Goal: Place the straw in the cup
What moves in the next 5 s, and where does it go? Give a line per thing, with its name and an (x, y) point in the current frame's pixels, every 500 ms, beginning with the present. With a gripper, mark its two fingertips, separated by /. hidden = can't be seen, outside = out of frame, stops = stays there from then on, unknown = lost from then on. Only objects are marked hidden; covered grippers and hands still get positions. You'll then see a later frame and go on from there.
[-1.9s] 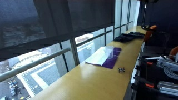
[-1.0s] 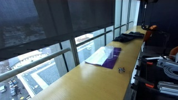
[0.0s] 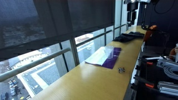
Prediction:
clear plastic straw: (114, 51) (114, 51) (114, 51) (114, 51) (114, 51) (114, 51) (115, 51) (116, 49) (120, 41) (125, 34) (126, 31)
gripper: (133, 25)/(130, 26) (123, 34)/(120, 37) (121, 39)/(117, 42) (120, 43)/(116, 45) (118, 45)/(115, 48) (117, 47)/(114, 50) (116, 50)/(114, 52) (114, 51)/(114, 51) (115, 51)/(115, 51) (122, 40)/(122, 40) (129, 29)/(129, 29)

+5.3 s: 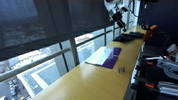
clear plastic straw: (126, 31) (123, 32) (120, 34) (117, 36) (116, 40) (116, 41) (116, 40) (117, 41) (117, 42) (116, 42) (115, 42)
gripper: (126, 32)/(126, 32) (121, 34)/(121, 34) (118, 36)/(118, 36) (116, 37)/(116, 37) (116, 41)/(116, 41) (117, 42)/(117, 42) (116, 40)/(116, 40) (117, 41)/(117, 41) (117, 43)/(117, 43) (116, 42)/(116, 42) (115, 43)/(115, 43)

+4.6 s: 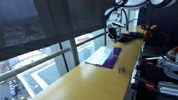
clear plastic straw: (116, 42) (115, 42) (115, 43) (115, 42) (115, 41) (114, 40) (112, 40) (111, 41) (113, 41) (115, 40) (117, 40)
gripper: (116, 43)/(116, 43) (115, 43)/(115, 43) (115, 44)/(115, 44) (115, 44)/(114, 44) (115, 42)/(115, 42) (115, 41)/(115, 41) (111, 41)/(111, 41) (110, 41)/(110, 41) (112, 39)/(112, 39) (116, 41)/(116, 41) (118, 40)/(117, 40)

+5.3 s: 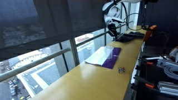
clear plastic straw: (117, 40) (117, 41) (116, 41) (115, 42) (115, 42) (114, 43) (114, 44) (114, 45) (112, 46) stops
gripper: (117, 40)/(117, 40) (117, 42)/(117, 42) (116, 42)/(116, 42) (115, 43)/(114, 43) (114, 43)/(114, 43) (115, 44)/(115, 44) (115, 45)/(115, 45) (114, 45)/(114, 45) (115, 45)/(112, 45) (116, 43)/(109, 42) (113, 41)/(106, 40)

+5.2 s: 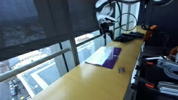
gripper: (113, 40)/(106, 39) (116, 35)/(110, 34) (117, 37)/(115, 38) (119, 38)/(121, 40) (125, 38)/(132, 41) (118, 36)/(127, 39) (114, 39)/(122, 43) (113, 39)/(121, 44) (113, 39)/(120, 44) (112, 39)/(119, 43) (110, 37)/(117, 41)

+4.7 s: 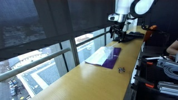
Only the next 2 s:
clear plastic straw: (111, 47) (110, 48) (110, 48) (110, 49) (109, 50)
gripper: (112, 38)/(119, 42) (109, 36)/(116, 40) (107, 33)/(113, 38) (107, 32)/(111, 36) (107, 31)/(111, 36)

